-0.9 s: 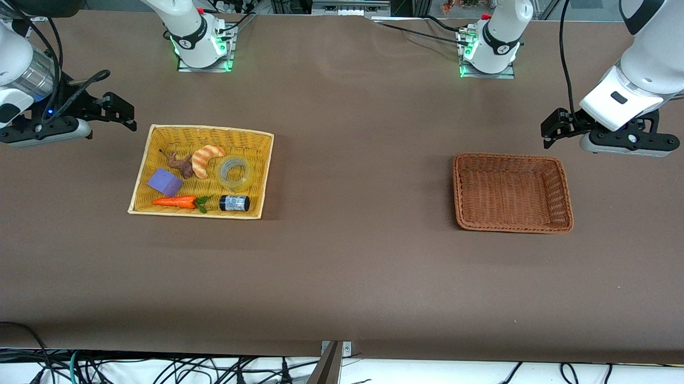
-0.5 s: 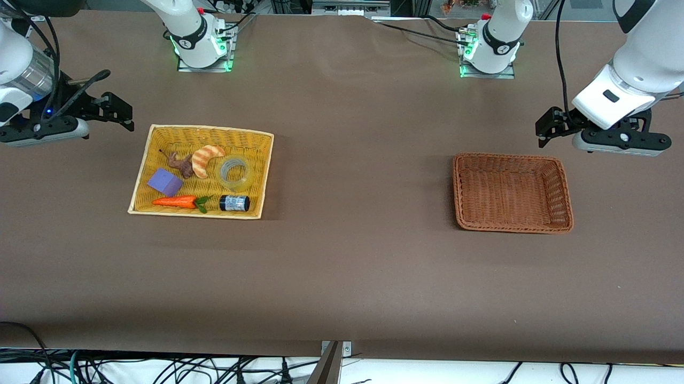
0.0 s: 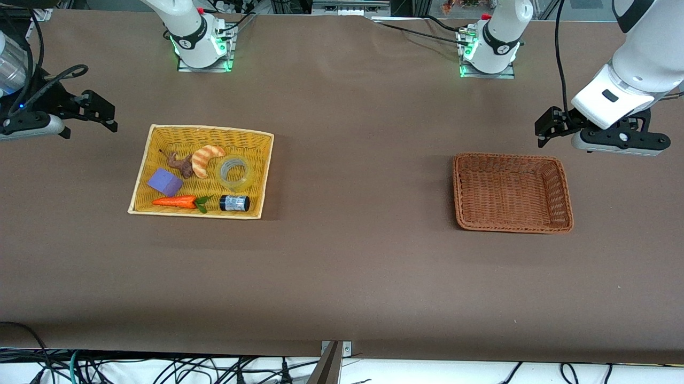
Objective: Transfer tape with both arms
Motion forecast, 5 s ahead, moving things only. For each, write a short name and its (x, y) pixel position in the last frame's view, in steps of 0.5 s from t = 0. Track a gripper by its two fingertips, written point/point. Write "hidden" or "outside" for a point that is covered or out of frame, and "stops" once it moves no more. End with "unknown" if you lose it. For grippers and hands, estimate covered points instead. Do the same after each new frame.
robot's right gripper: (72, 135)/(115, 129) (71, 135)/(114, 129) (71, 135)/(114, 129) (71, 135)/(114, 129) (70, 135)/(114, 129) (78, 137)/(121, 131) (134, 150)/(171, 142) (180, 164)/(211, 159) (198, 168)/(225, 164) (216, 172)/(227, 171) (220, 175)/(226, 175)

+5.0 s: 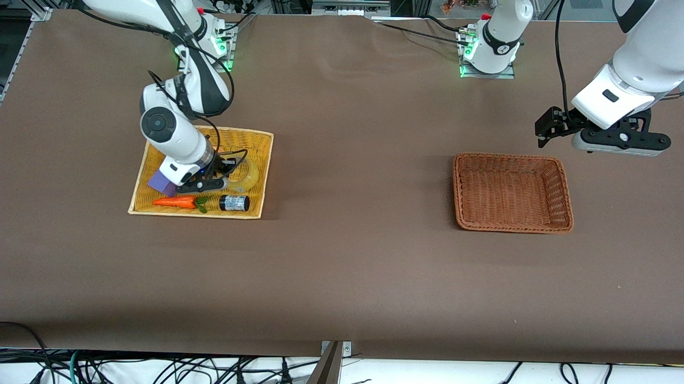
yellowish tape roll: (238, 173) (298, 167) (359, 162) (381, 163) (381, 167) (379, 169) (379, 169) (379, 169) (380, 169) stops
robot's left gripper: (542, 144)/(587, 148) (540, 143)/(585, 148) (539, 143)/(584, 148) (539, 144)/(584, 148) (539, 144)/(584, 148) (539, 144)/(584, 149) (506, 142)/(546, 150) (428, 145)/(458, 159) (395, 161)/(420, 177) (384, 171)/(404, 187) (389, 178)/(393, 182)
robot's right gripper: (220, 176)/(226, 175) (247, 165)/(254, 164) (336, 158)/(344, 158) (365, 164)/(372, 164) (360, 168)/(374, 169) (313, 178)/(345, 181) (196, 159)/(236, 155) (123, 120)/(165, 117) (114, 123)/(156, 121) (112, 126)/(154, 125) (101, 130)/(143, 130)

